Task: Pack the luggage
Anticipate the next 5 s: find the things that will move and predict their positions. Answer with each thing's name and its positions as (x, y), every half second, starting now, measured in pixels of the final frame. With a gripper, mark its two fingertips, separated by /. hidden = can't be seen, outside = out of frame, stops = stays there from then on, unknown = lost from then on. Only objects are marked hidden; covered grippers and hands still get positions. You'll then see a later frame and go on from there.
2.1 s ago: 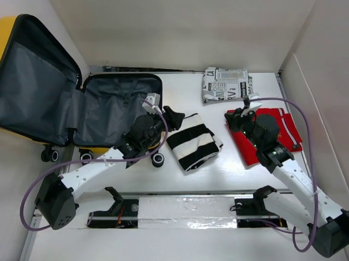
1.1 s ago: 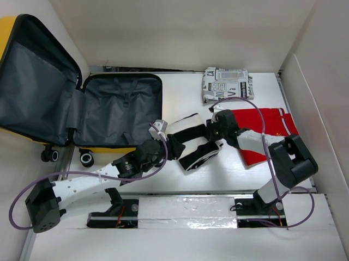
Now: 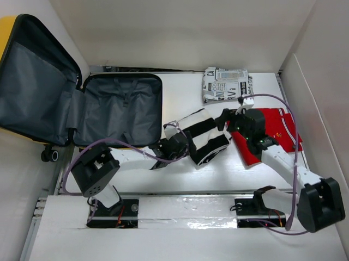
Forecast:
black and white striped garment: (200, 137) (201, 136) (204, 133) (181, 95) (153, 86) (137, 101) (134, 106) stops
robot's left gripper: (179, 151)/(194, 147) (185, 144)/(198, 139) (190, 135)/(192, 135) (183, 86)/(183, 86) (143, 72)/(144, 72) (124, 103)/(125, 103) (108, 113)/(119, 108) (162, 87)/(162, 87) (219, 144)/(228, 146) (234, 136)/(244, 137) (227, 139)/(227, 139)
robot's right gripper: (215, 119)/(229, 117) (215, 120)/(230, 116) (219, 120)/(233, 116) (220, 121)/(234, 116) (220, 122)/(234, 117) (219, 123)/(232, 118) (219, 124)/(233, 119) (230, 122)/(234, 122) (253, 102)/(272, 102) (236, 109)/(254, 105) (233, 112)/(250, 108)

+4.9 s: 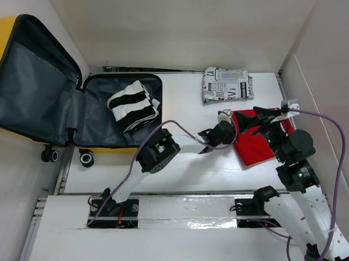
red folded garment: (264, 135) (240, 140) (246, 139) (248, 138) (194, 98) (146, 91) (131, 103) (121, 108) (118, 109) stops
robot's left gripper: (235, 137)/(235, 137) (201, 142)/(212, 141) (218, 140)/(227, 139) (221, 136)/(221, 136) (185, 89)/(185, 89) (124, 89)/(124, 89) (103, 106)/(104, 106) (85, 118)/(95, 111) (133, 86)/(138, 85) (166, 105)/(166, 105) (173, 116)/(177, 116)
robot's right gripper: (235, 110)/(253, 106) (222, 116)/(237, 110) (220, 116)/(236, 110) (225, 118)/(240, 110) (222, 119)/(238, 113) (225, 120)/(241, 114) (225, 119)/(241, 114) (225, 119)/(238, 115) (222, 116)/(226, 116) (205, 94)/(214, 93) (205, 99)/(209, 98)

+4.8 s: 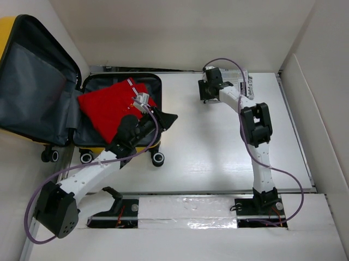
newspaper-print garment: (227, 85) (227, 88) (219, 116) (218, 120) (220, 120) (222, 117) (197, 101) (134, 96) (129, 103) (127, 105) (127, 105)
robot's left gripper: (173, 114)/(175, 115) (176, 117)/(181, 117) (189, 120)/(195, 119) (188, 126)/(200, 122) (195, 128)/(204, 125) (200, 122)/(201, 122) (186, 91)/(187, 91) (110, 94)/(111, 94) (87, 112)/(95, 107) (52, 130)/(58, 121) (36, 141)/(44, 127)
robot's right gripper: (202, 97)/(210, 95) (210, 105)/(210, 105) (204, 139)/(210, 138) (216, 122)/(231, 120) (219, 126)/(234, 123) (222, 126)/(236, 122) (221, 129)/(235, 124) (221, 129)/(235, 124) (217, 132)/(230, 127) (221, 131)/(222, 131) (216, 134)/(222, 130)

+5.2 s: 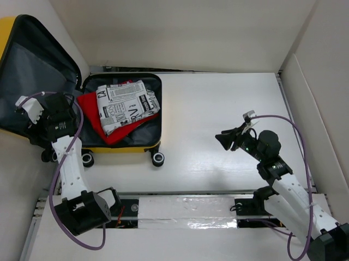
yellow Pikachu suitcase: (75, 98) (80, 96) (90, 97) (106, 100) (123, 108) (123, 108) (125, 108) (135, 111) (152, 116) (174, 121) (178, 126)
red folded garment: (118, 110) (120, 110) (121, 109) (121, 109) hidden hidden hidden hidden hidden (176, 133) (179, 135)
robot's left gripper: (32, 140)/(39, 128) (45, 130)/(46, 129) (125, 124)/(129, 124) (155, 139)/(157, 144) (146, 101)/(147, 112) (83, 77)/(85, 75) (59, 82)/(61, 80) (75, 101)/(77, 100) (113, 107)/(115, 105) (117, 139)/(127, 133) (114, 96)/(124, 87)
robot's right gripper: (215, 135)/(221, 131) (213, 136)/(219, 132) (207, 138)/(214, 135) (212, 131)/(213, 131) (217, 116)/(221, 115) (200, 122)/(200, 122) (186, 118)/(186, 118) (181, 115)/(182, 115) (200, 115)/(201, 115) (197, 75)/(198, 75) (217, 82)/(217, 82)

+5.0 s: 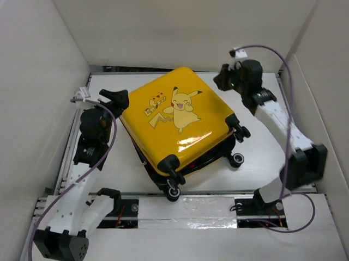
yellow Pikachu suitcase: (178, 126) (178, 126) (177, 125) (174, 120) (166, 110) (168, 108) (169, 109) (169, 109) (169, 109) (165, 108) (163, 108)
robot's left gripper: (114, 99)/(124, 91) (121, 51)/(131, 44) (128, 83)/(137, 77) (125, 105)/(133, 99) (111, 135)/(118, 126) (109, 119)/(117, 109) (104, 86)/(110, 77) (110, 65)/(117, 58) (130, 79)/(136, 74) (129, 91)/(132, 89) (111, 99)/(117, 89)
robot's right gripper: (213, 79)/(215, 78) (219, 149)/(219, 149) (213, 167)/(214, 167) (211, 137)/(213, 137) (198, 80)/(208, 78) (219, 102)/(219, 102) (219, 145)/(219, 145) (213, 145)/(213, 145) (213, 138)/(213, 138) (214, 123)/(215, 123) (210, 95)/(212, 95)

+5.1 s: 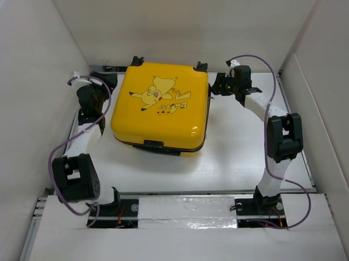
yellow Pikachu suitcase: (162, 108) (162, 108) (162, 108) (161, 108) (161, 108) (161, 108) (168, 105) (177, 102) (186, 99) stops
robot's left gripper: (107, 84)/(114, 74) (164, 97)/(164, 97) (171, 164)/(177, 164) (157, 152)/(163, 148) (158, 151)/(162, 148) (160, 150)/(164, 148) (161, 150)/(164, 148) (168, 145)/(171, 143) (179, 141)/(183, 140) (157, 133)/(166, 131) (107, 115)/(114, 105)
robot's right gripper: (209, 89)/(218, 88) (221, 99)/(221, 99) (209, 137)/(212, 134) (202, 135)/(206, 130) (203, 138)/(207, 131) (203, 136)/(205, 133) (205, 136)/(205, 136) (205, 149)/(205, 149) (192, 147)/(192, 147) (189, 145)/(189, 145) (189, 145)/(189, 145)

